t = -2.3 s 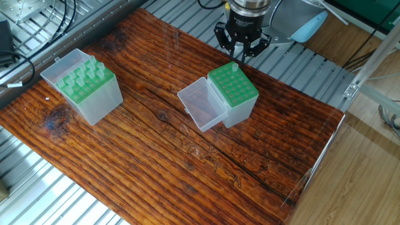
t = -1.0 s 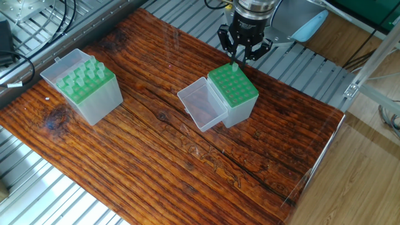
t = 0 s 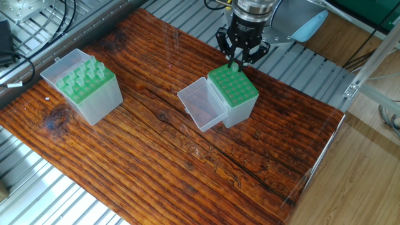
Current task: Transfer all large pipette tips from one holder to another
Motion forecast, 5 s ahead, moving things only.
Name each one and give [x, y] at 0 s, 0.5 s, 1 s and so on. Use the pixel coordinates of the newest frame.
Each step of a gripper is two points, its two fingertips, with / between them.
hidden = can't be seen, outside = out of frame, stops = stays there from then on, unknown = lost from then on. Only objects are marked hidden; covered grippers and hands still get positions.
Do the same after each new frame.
large translucent pipette tip: [231, 88] [231, 88] [231, 88] [231, 88] [233, 83] [235, 73] [237, 67] [238, 60] [240, 55] [242, 49] [242, 42]
gripper: [241, 69]/[231, 66] [240, 70]/[230, 66] [239, 69]/[232, 66] [238, 68]/[233, 67] [239, 67]/[235, 65] [239, 65]/[236, 63] [240, 61]/[237, 59] [241, 55]/[238, 53] [243, 49]/[240, 48] [246, 43]/[242, 42] [246, 37]/[242, 36]

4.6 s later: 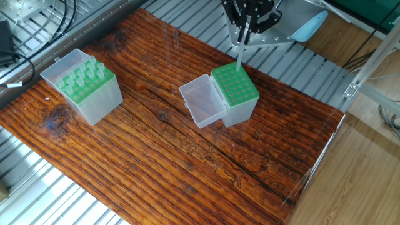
large translucent pipette tip: [242, 47] [243, 41] [244, 36] [237, 32] [228, 27] [212, 24] [206, 23] [186, 23] [148, 31] [142, 38] [119, 54]
gripper: [246, 41]/[242, 40] [246, 35]/[242, 34] [247, 29]/[244, 28] [248, 23]/[244, 21] [235, 14]/[230, 13] [214, 10]/[210, 9] [210, 11]/[207, 10] [190, 8]/[186, 7] [151, 16]/[146, 15] [146, 19]/[144, 19] [123, 34]/[119, 33]

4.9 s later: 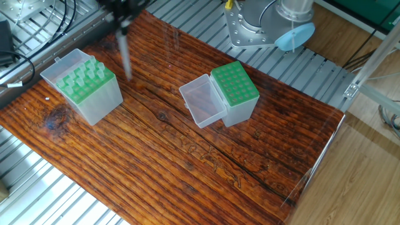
large translucent pipette tip: [124, 50] [102, 71] [99, 71] [88, 71] [83, 69] [77, 67] [77, 65] [82, 63] stops
gripper: [126, 32]/[122, 31] [99, 55]/[96, 54] [95, 53]/[94, 53] [83, 55]/[81, 54] [66, 56]/[64, 55] [68, 51]/[66, 50] [71, 47]/[69, 46] [76, 45]/[74, 44] stops

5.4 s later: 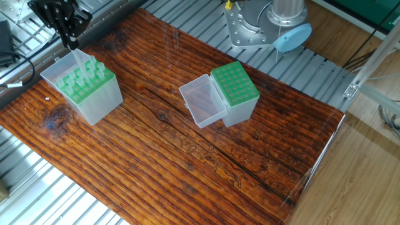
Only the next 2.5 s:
large translucent pipette tip: [82, 66] [88, 78] [93, 90] [98, 99] stops
gripper: [76, 48]/[72, 47] [78, 49]/[70, 46] [85, 50]/[67, 45] [81, 48]/[81, 48] [93, 58]/[92, 58] [98, 71]/[98, 71]

